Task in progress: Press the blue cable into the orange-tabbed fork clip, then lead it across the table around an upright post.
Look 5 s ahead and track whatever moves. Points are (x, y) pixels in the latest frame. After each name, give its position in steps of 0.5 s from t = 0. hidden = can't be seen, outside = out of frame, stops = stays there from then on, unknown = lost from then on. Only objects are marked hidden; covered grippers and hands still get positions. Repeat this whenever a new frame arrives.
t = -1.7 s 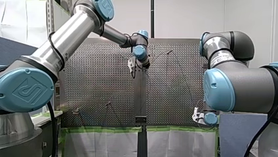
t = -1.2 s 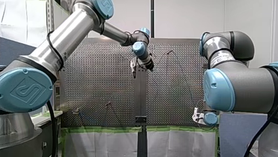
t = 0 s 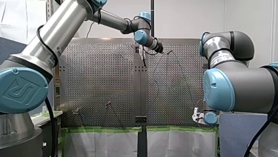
robot's left gripper: (162, 49) (160, 50) (156, 49) (156, 44) (153, 42) (138, 36) (132, 28) (133, 30) (147, 52) (156, 65) (159, 63)

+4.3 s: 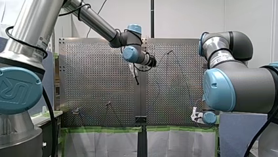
robot's left gripper: (154, 62) (158, 66) (162, 61) (164, 64) (166, 58) (165, 53) (164, 60) (161, 62) (161, 65) (157, 68) (160, 82)
robot's right gripper: (206, 120) (206, 120) (205, 120) (205, 120) (204, 120) (203, 120) (202, 118) (202, 114) stops

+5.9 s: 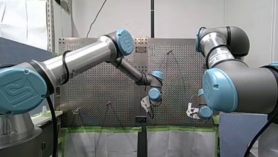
blue cable: (159, 92) (159, 92) (159, 92) (159, 92) (159, 92) (159, 92) (159, 92) (159, 92) (158, 92) (151, 92) (146, 91)
robot's left gripper: (158, 98) (154, 106) (147, 112) (137, 119) (133, 128) (130, 128) (130, 129) (130, 121) (124, 118) (116, 123) (105, 123)

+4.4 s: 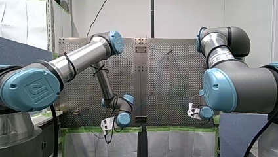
blue cable: (152, 92) (147, 91) (143, 90) (141, 90) (140, 90) (141, 91) (141, 90) (140, 90) (137, 88) (133, 86) (135, 88)
robot's left gripper: (117, 122) (106, 124) (103, 116) (99, 113) (98, 113) (100, 114) (100, 109) (101, 109) (94, 110) (91, 111) (95, 112)

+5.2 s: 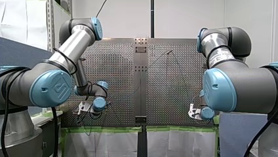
blue cable: (135, 88) (136, 89) (139, 91) (138, 90) (140, 91) stops
robot's left gripper: (97, 112) (98, 114) (98, 112) (97, 113) (101, 107) (101, 110) (101, 108) (102, 101) (105, 105) (103, 111) (102, 109)

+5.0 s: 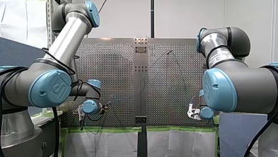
robot's left gripper: (102, 109) (103, 109) (103, 108) (103, 108) (104, 105) (107, 101) (108, 97) (112, 85) stops

